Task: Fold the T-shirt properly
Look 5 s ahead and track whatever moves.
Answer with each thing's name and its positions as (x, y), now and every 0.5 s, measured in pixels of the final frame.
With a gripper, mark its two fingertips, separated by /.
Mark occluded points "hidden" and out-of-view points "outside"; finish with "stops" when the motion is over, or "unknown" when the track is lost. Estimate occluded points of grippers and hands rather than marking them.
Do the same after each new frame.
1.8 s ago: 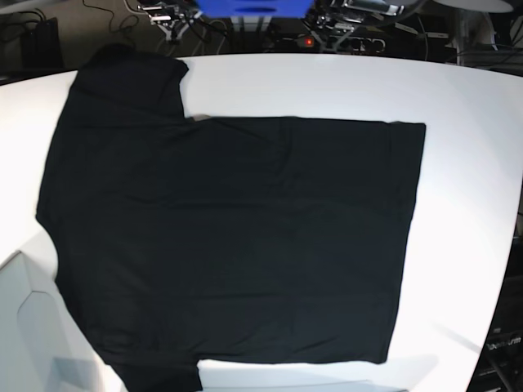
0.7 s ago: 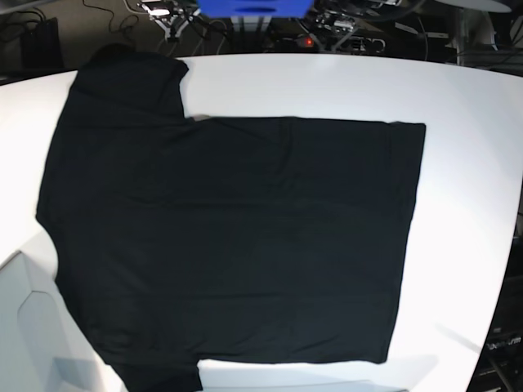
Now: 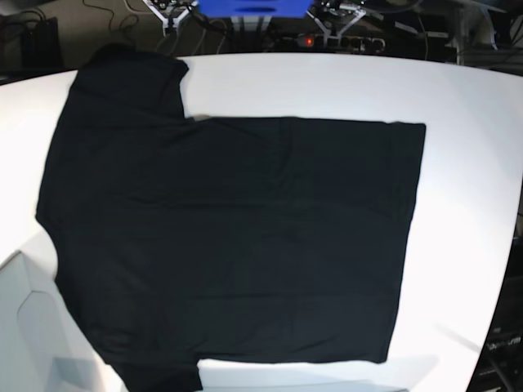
robot's left gripper: (327, 12)/(327, 12) outside (392, 16)/(392, 16) (430, 74)/(410, 74) (443, 122)/(416, 128) (426, 133)/(400, 139) (415, 130)/(414, 130) stops
robot's right gripper: (181, 2)/(180, 2) outside (147, 22)/(145, 22) (153, 53)/(137, 55) (130, 86)/(111, 88) (120, 89)/(100, 91) (109, 99)/(88, 100) (69, 120)/(49, 123) (71, 102)/(52, 104) (76, 105)/(58, 108) (73, 113)/(54, 116)

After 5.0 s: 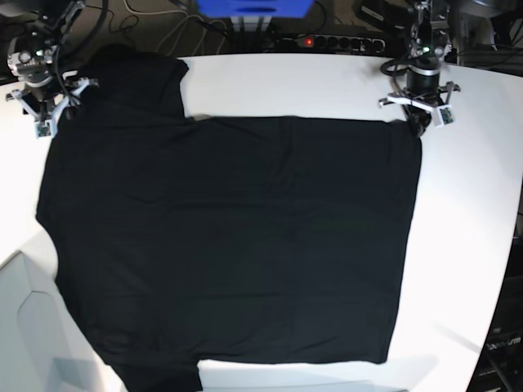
black T-shirt: (221, 229) (221, 229) (220, 228) (221, 225) (218, 214) (215, 205) (215, 222) (215, 241) (215, 247) stops
robot's left gripper: (414, 128)/(413, 128) (414, 128)/(413, 128) (414, 128)/(413, 128) (425, 131)/(424, 131) (422, 118)/(421, 118) (417, 94)/(416, 94) (431, 146)/(430, 146) (430, 196)/(428, 196) (430, 209)/(429, 209) (430, 212)/(429, 212) (419, 223)/(418, 223)
robot's right gripper: (73, 113)/(54, 116) (82, 106)/(63, 108) (75, 107)/(73, 107) (60, 123)/(58, 124) (56, 103)/(54, 103) (43, 85)/(42, 85) (45, 148)/(43, 148) (66, 205)/(65, 205) (50, 228)/(48, 228) (56, 240)/(55, 240) (58, 243)/(57, 243)

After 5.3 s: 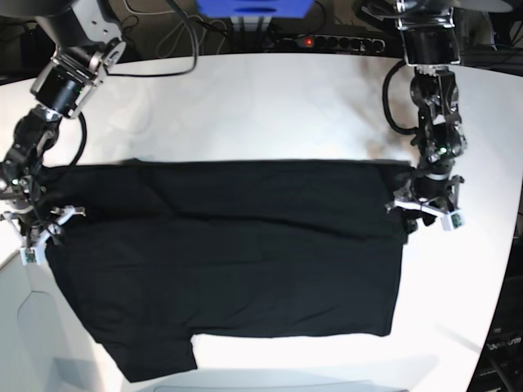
black T-shirt: (215, 252) (215, 252) (215, 252) (215, 252) (215, 252) (217, 248) (218, 245) (219, 273) (218, 252) (217, 218) (221, 192)
robot's left gripper: (425, 226)/(410, 231) (427, 183)/(411, 192) (422, 179)/(406, 188) (405, 179)/(391, 185) (397, 180)/(395, 181) (397, 174)/(395, 175) (409, 183)/(407, 184) (421, 218)/(419, 219) (419, 205)/(416, 206) (410, 149)/(408, 150) (407, 112)/(405, 112)
robot's right gripper: (63, 239)/(54, 239) (64, 229)/(46, 230) (49, 221)/(32, 221) (38, 190)/(23, 189) (43, 176)/(28, 174) (39, 173)/(36, 173) (24, 197)/(21, 197) (18, 237)/(15, 237) (9, 227)/(5, 227) (26, 157)/(23, 158) (34, 115)/(31, 116)

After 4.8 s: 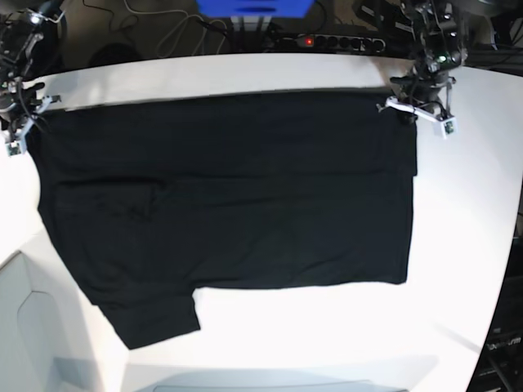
black T-shirt: (220, 198) (223, 182) (225, 171) (225, 171) (225, 171) (225, 171) (225, 171) (225, 171) (225, 171) (226, 167) (229, 149)
robot's left gripper: (407, 122)/(405, 123) (408, 102)/(406, 103) (419, 100)/(417, 101) (431, 98)/(406, 107) (461, 177)/(436, 191) (446, 237)/(425, 252) (426, 247)/(402, 257) (414, 256)/(388, 263) (402, 259)/(400, 259) (408, 251)/(407, 251) (435, 222)/(434, 222)
robot's right gripper: (32, 127)/(29, 128) (39, 103)/(36, 104) (33, 99)/(30, 99) (38, 105)/(20, 109) (52, 194)/(33, 197) (95, 268)/(79, 269) (91, 264)/(74, 262) (100, 259)/(83, 258) (99, 260)/(97, 260) (86, 264)/(84, 264) (81, 232)/(79, 232)

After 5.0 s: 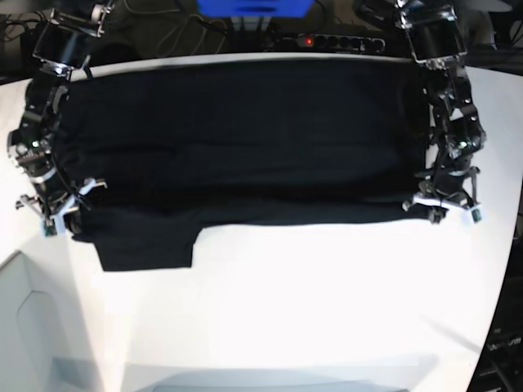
black T-shirt: (229, 149) (224, 131) (222, 128) (223, 127) (224, 125) stops
robot's left gripper: (435, 222)/(434, 222) (435, 173)/(433, 173) (431, 147)/(430, 148) (438, 141)/(437, 141) (433, 140)/(432, 141) (431, 135)/(430, 135) (429, 130)/(427, 131) stops
robot's right gripper: (81, 232)/(79, 232) (64, 196)/(61, 197) (60, 179)/(57, 180) (61, 170)/(59, 171) (68, 148)/(66, 149) (64, 176)/(62, 177) (72, 151)/(67, 152) (65, 185)/(44, 191) (101, 213)/(82, 219) (111, 209)/(109, 210) (82, 208)/(80, 209)

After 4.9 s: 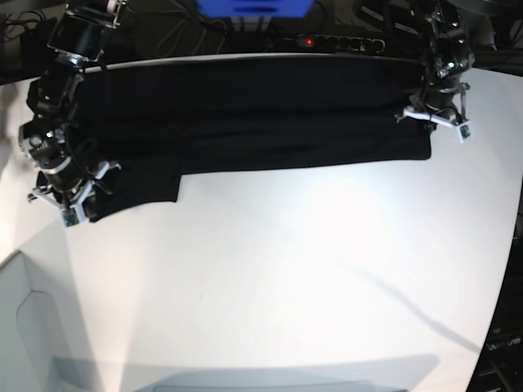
robot's left gripper: (426, 132)/(425, 132) (427, 133)/(426, 133) (434, 149)/(433, 149) (428, 129)/(427, 129) (427, 119)/(426, 119) (426, 120)/(425, 121) (426, 120)/(425, 121) (426, 117)/(418, 120) (430, 107)/(410, 114) (446, 98)/(425, 105) (438, 90)/(415, 99)
robot's right gripper: (92, 210)/(90, 211) (56, 164)/(54, 164) (55, 116)/(53, 116) (42, 98)/(40, 98) (48, 98)/(46, 98) (52, 129)/(50, 129) (52, 110)/(41, 110) (58, 123)/(40, 122) (90, 115)/(73, 115) (91, 121)/(74, 121) (91, 123)/(74, 122)

